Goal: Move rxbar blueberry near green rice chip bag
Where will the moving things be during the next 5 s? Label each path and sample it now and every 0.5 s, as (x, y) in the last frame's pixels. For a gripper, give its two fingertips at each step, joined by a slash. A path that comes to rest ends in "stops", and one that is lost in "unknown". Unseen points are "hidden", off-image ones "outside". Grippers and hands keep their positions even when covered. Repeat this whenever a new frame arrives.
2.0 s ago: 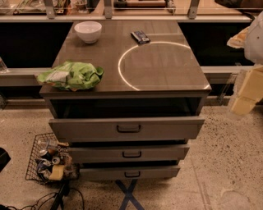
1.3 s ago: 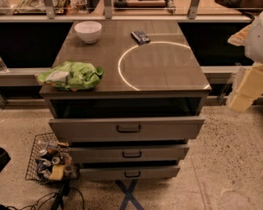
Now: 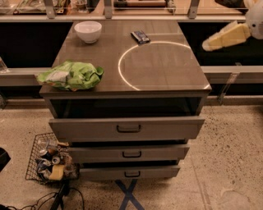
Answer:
robot gripper with yellow fingers: (205, 46)/(246, 2) (203, 41)/(246, 6) (197, 38)/(240, 10) (176, 30)/(216, 9) (160, 27)/(196, 11) (149, 31)/(184, 15) (138, 35)/(171, 19) (139, 36)/(169, 21) (137, 34)/(167, 21) (134, 34)/(163, 21) (130, 33)/(159, 21)

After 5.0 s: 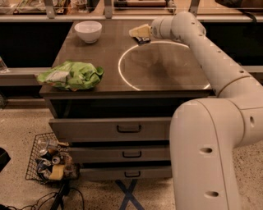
dark blue rxbar blueberry: (141, 37) (141, 37) (141, 37) (141, 37) (140, 37) (139, 37) (138, 36) (138, 36) (138, 36) (140, 25) (145, 7)
robot gripper with yellow fingers: (130, 33)/(159, 21) (128, 36)/(155, 24) (126, 40)/(152, 27) (124, 43)/(150, 30) (127, 42)/(146, 32) (130, 40)/(142, 33) (133, 39)/(137, 35) (132, 39)/(137, 35) (132, 39)/(137, 35) (134, 27)/(138, 24) (138, 9)/(142, 5)

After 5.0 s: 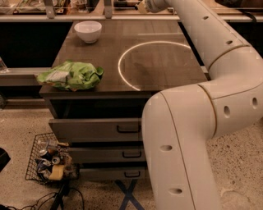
dark blue rxbar blueberry: (145, 7) (144, 8) (143, 6) (145, 3) (148, 5) (148, 13) (148, 28) (145, 47) (143, 61) (141, 70) (140, 75)
robot gripper with yellow fingers: (138, 9)/(142, 5) (137, 9)/(141, 6) (137, 8)/(141, 4) (140, 4)/(143, 1) (143, 5)/(146, 2) (144, 13)/(147, 9) (145, 27)/(148, 23) (143, 47)/(146, 43) (140, 61)/(143, 57) (138, 70)/(140, 66) (136, 74)/(138, 70)

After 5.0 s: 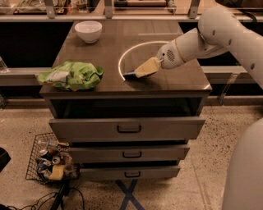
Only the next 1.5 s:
robot gripper with yellow fingers: (136, 74)/(138, 70) (136, 75)/(138, 71) (133, 76)/(140, 70) (130, 77)/(142, 68)

